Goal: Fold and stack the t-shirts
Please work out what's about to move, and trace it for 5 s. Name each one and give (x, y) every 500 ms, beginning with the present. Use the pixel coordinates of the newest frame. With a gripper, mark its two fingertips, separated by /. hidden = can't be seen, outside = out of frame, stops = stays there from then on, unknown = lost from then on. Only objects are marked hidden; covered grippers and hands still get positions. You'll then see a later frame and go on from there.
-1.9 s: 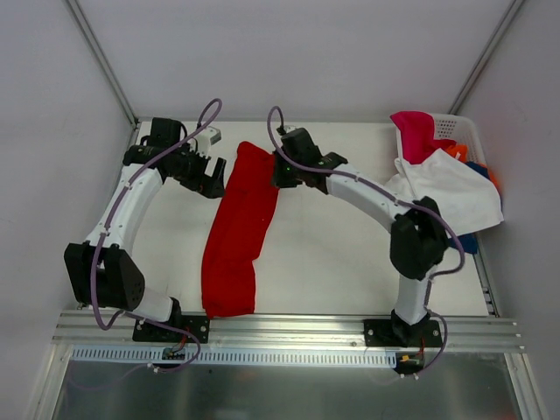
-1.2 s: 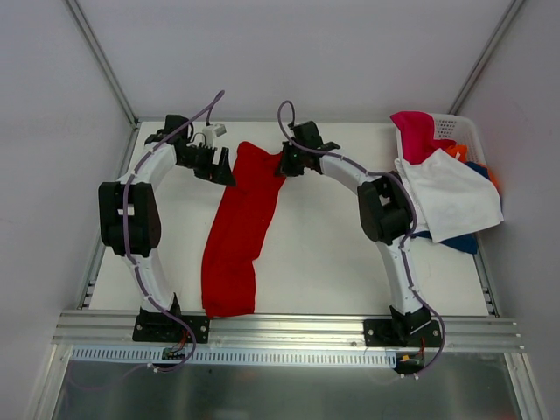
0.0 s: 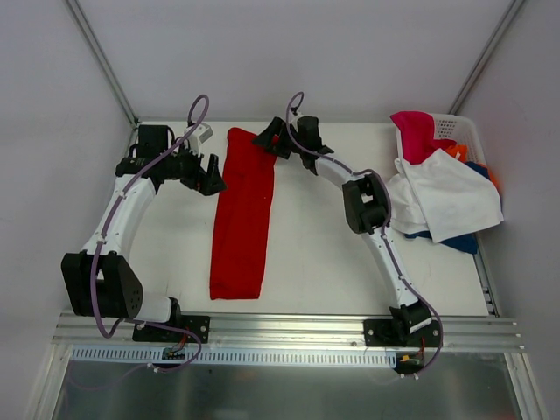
robot's left gripper: (207, 174)/(226, 185) (183, 166)/(207, 184) (186, 250)/(203, 266) (181, 246)/(192, 252) (180, 247)/(194, 257) (183, 249)/(200, 260) (198, 247)/(214, 260) (207, 246)/(224, 261) (209, 246)/(226, 261) (212, 254)/(226, 268) (222, 260)/(229, 269)
robot's right gripper: (252, 142)/(266, 150) (274, 150)/(296, 145) (283, 246)/(310, 242) (252, 263)/(280, 261) (242, 264)/(271, 263) (244, 266)/(261, 266) (245, 266)/(262, 266) (250, 266)/(260, 266) (258, 266)/(258, 266) (260, 260)/(260, 260) (255, 252)/(255, 252)

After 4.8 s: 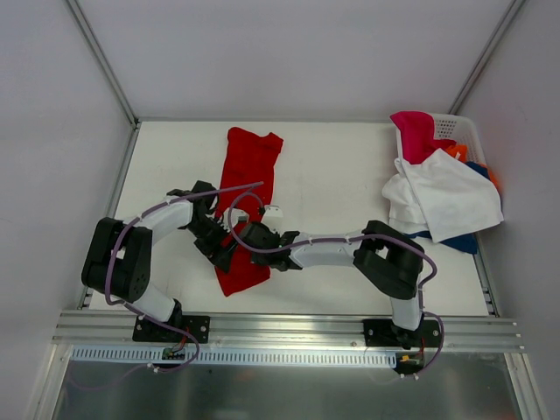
red t-shirt: (246, 210) (246, 211) (245, 212) (246, 210) (249, 209) (250, 201) (250, 191) (252, 185) stops
robot's left gripper: (216, 258)/(228, 271) (224, 263)/(226, 265) (223, 260)/(223, 261) (227, 253)/(227, 253) (223, 238)/(234, 255) (214, 224)/(228, 239) (207, 224)/(222, 236) (197, 234)/(213, 248) (194, 226)/(211, 240) (114, 139)/(162, 156) (193, 168)/(214, 166)
robot's right gripper: (257, 253)/(257, 253) (255, 252)/(255, 252) (260, 266)/(260, 266) (264, 260)/(264, 260) (266, 243)/(266, 243) (256, 225)/(256, 225) (251, 194)/(251, 194) (266, 185)/(288, 187) (271, 193)/(300, 193) (282, 178)/(318, 166) (190, 200)/(229, 186)

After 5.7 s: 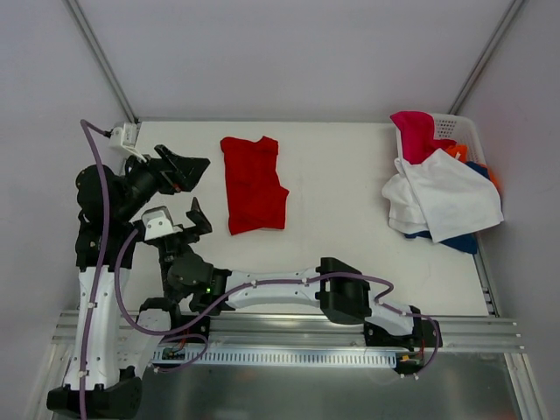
robot's left gripper: (182, 159)/(207, 158) (185, 152)/(207, 150) (192, 164)/(209, 155) (224, 150)/(243, 142) (236, 185)/(260, 181) (237, 166)/(261, 163) (243, 201)/(270, 201) (255, 218)/(281, 218) (253, 234)/(274, 229) (270, 230)/(289, 223) (263, 230)/(279, 216)
robot's right gripper: (156, 208)/(193, 198) (159, 204)/(199, 195) (177, 212)/(214, 205) (287, 157)/(317, 152) (285, 130)/(309, 122) (260, 91)/(300, 65) (328, 215)/(353, 216) (312, 195)/(335, 198) (304, 193)/(325, 198) (308, 205)/(329, 209) (309, 210)/(330, 214)

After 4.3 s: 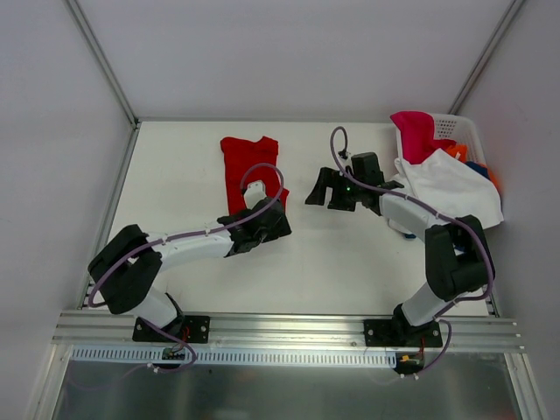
red t-shirt: (254, 185) (254, 183) (254, 182) (253, 179) (253, 177) (252, 175) (255, 177) (261, 194) (272, 230) (272, 240) (272, 241)
robot's left gripper: (267, 230)/(287, 224) (268, 229)/(284, 220) (262, 232)/(277, 217) (268, 224)/(283, 208) (266, 218)/(280, 204) (270, 213)/(270, 213) (277, 203)/(278, 203) (291, 225)/(291, 225) (283, 299)/(284, 299) (252, 321)/(276, 328) (248, 244)/(271, 245)
robot's right gripper: (306, 202)/(328, 206) (308, 209)/(330, 212) (311, 213)/(332, 217) (312, 220)/(334, 224) (312, 220)/(334, 224) (312, 220)/(334, 224) (312, 220)/(334, 224) (317, 220)/(339, 223) (325, 220)/(349, 223) (322, 251)/(347, 250) (322, 269)/(349, 269)

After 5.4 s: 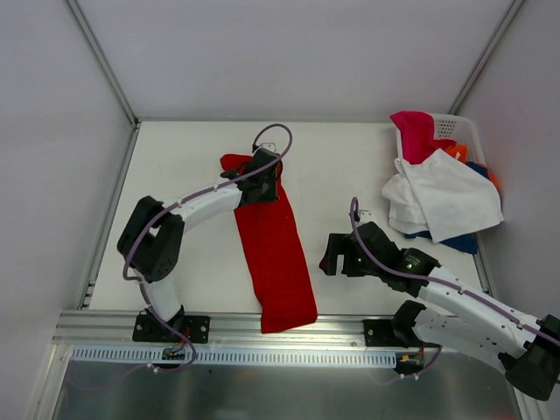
red t-shirt: (272, 241) (272, 241) (272, 241) (272, 236) (273, 225) stops
robot's left gripper: (271, 195)/(272, 195) (260, 183)/(261, 183) (252, 176)/(253, 176) (246, 171)/(249, 171) (267, 158)/(273, 158) (269, 134)/(293, 139) (259, 191)/(289, 196) (233, 298)/(262, 302) (228, 309)/(257, 310) (220, 298)/(246, 295) (228, 297)/(253, 294)
robot's right gripper: (321, 265)/(348, 264) (323, 261)/(350, 260) (320, 256)/(348, 253) (326, 245)/(355, 244) (328, 240)/(357, 238) (325, 243)/(353, 241) (325, 245)/(353, 246) (312, 293)/(343, 291) (300, 287)/(330, 286) (285, 281)/(313, 281) (280, 283)/(304, 284)

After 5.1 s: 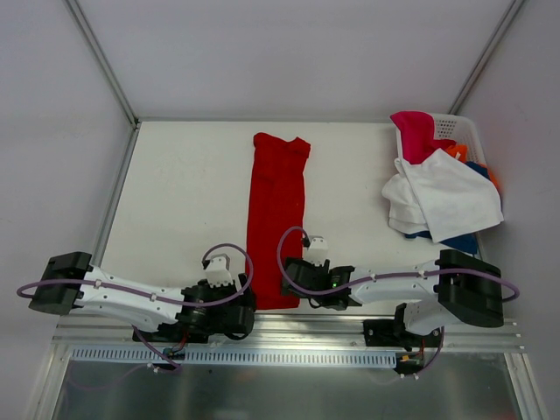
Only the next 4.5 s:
red t-shirt: (277, 222) (277, 222) (276, 222) (276, 222) (276, 222) (277, 218) (277, 211) (277, 204) (277, 196) (277, 194)
robot's left gripper: (229, 296)/(254, 293) (231, 294)/(257, 292) (234, 292)/(258, 289) (240, 286)/(251, 284) (249, 284)/(249, 284) (261, 277)/(262, 277) (260, 258)/(261, 258) (245, 239)/(246, 239) (249, 225)/(250, 225) (256, 215)/(257, 215)
robot's right gripper: (282, 284)/(305, 284) (296, 291)/(307, 292) (288, 291)/(292, 292) (289, 291)/(291, 292) (289, 290)/(291, 290) (295, 282)/(295, 282) (292, 258)/(292, 258) (289, 240)/(289, 240) (290, 230)/(290, 230) (293, 222)/(293, 222)

